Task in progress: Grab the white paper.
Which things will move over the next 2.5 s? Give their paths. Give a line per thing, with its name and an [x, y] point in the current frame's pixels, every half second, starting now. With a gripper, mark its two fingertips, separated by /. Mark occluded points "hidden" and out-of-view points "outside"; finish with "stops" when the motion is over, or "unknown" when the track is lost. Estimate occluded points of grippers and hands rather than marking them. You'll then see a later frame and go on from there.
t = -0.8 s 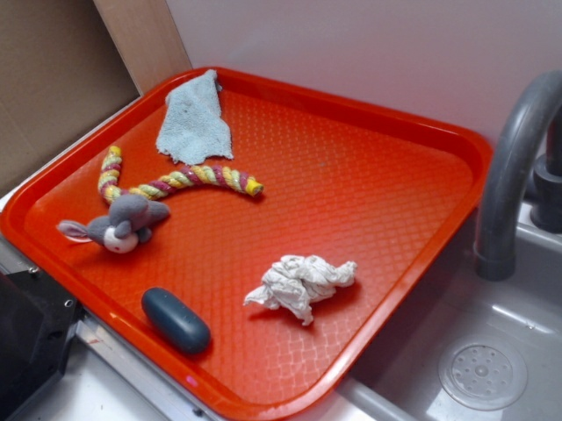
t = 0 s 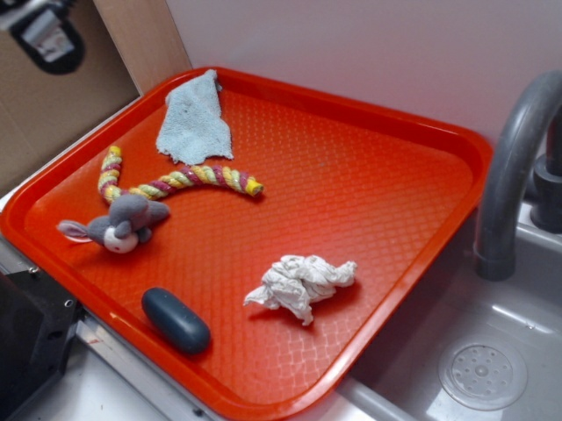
robot's right gripper: [68, 7]/[83, 43] [248, 56]/[224, 122] [306, 168]/[276, 234] [331, 243]/[305, 307] [344, 275]/[320, 335] [320, 269]/[307, 309]

